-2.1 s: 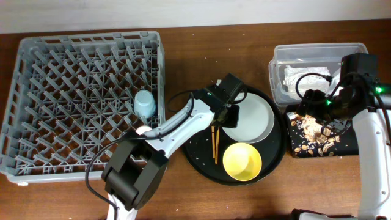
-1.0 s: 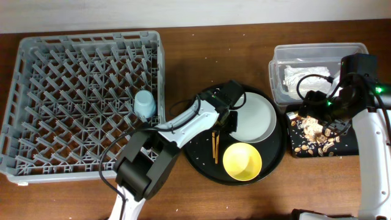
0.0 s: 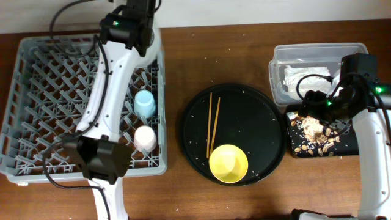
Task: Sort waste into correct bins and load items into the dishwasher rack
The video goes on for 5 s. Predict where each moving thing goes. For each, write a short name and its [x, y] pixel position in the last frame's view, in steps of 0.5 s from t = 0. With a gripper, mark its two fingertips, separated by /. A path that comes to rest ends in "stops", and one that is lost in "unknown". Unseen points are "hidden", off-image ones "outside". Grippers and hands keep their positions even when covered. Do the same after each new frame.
pale grey plate: [142, 44] [119, 39] [103, 35] [110, 37] [117, 41] [123, 48] [129, 56] [145, 63] [155, 68] stops
robot's left gripper: [111, 34]/[111, 34] [97, 45]/[97, 45] [91, 41]/[91, 41] [103, 39]/[103, 39] [106, 41]/[106, 41] [105, 51]/[105, 51] [99, 50]/[107, 51] [157, 62]/[179, 69] [208, 138]/[223, 148] [212, 149]/[224, 159] [210, 138]/[215, 142]

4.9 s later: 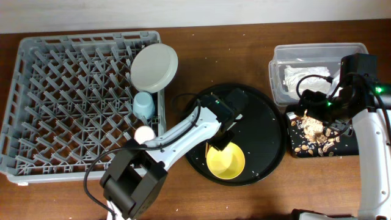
yellow bowl: [225, 161] [227, 161] [229, 162] hidden [94, 49] [103, 51] [110, 60] [116, 69] hidden hidden [118, 70]
robot's left gripper: [211, 136]/[220, 143] [207, 144]/[217, 152] [214, 151]/[214, 151] [127, 60]/[127, 60] [89, 50]/[89, 50] [96, 58]/[96, 58] [89, 59]/[106, 63] [92, 56]/[114, 58] [140, 53]/[164, 57] [174, 64]/[194, 70] [200, 113]/[209, 117]
robot's right gripper: [297, 110]/[328, 123] [297, 110]/[328, 124] [297, 110]/[328, 124] [297, 110]/[328, 124] [297, 109]/[328, 123] [297, 110]/[328, 123] [297, 110]/[328, 123] [297, 111]/[328, 124] [290, 110]/[319, 122] [287, 101]/[320, 109] [282, 104]/[314, 113]

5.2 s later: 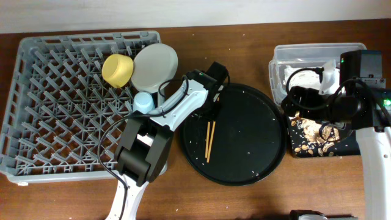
wooden chopstick: [209, 125] [209, 125] [213, 124] [179, 115] [116, 117] hidden [102, 122] stops
wooden chopstick: [213, 130] [213, 130] [219, 130] [222, 129] [222, 129] [222, 129] [217, 124] [194, 98] [107, 101] [110, 117] [112, 121]
robot's left gripper: [202, 114]/[210, 117] [208, 111]/[215, 113] [212, 110]/[218, 111] [208, 90]/[208, 90] [106, 93]/[108, 93] [159, 88]/[180, 93] [221, 124]/[228, 127] [201, 94]/[201, 94] [108, 94]/[108, 94] [88, 109]/[108, 108] [77, 78]/[113, 71]
robot's right gripper: [282, 104]/[314, 112] [282, 106]/[314, 114] [282, 107]/[314, 115] [282, 104]/[314, 113] [282, 103]/[314, 111] [282, 103]/[314, 111] [282, 104]/[314, 112] [282, 104]/[314, 112] [282, 103]/[314, 111] [282, 101]/[314, 109] [289, 115]/[324, 121]

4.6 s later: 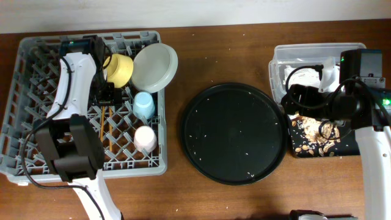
robot's left gripper: [84, 112]/[116, 111] [79, 78]/[114, 72] [80, 78]/[114, 71] [80, 78]/[114, 71] [80, 78]/[114, 72] [74, 83]/[113, 83] [93, 140]/[127, 140] stops
robot's right gripper: [282, 101]/[314, 109] [299, 127]/[337, 130] [283, 122]/[319, 117] [262, 137]/[292, 131] stops

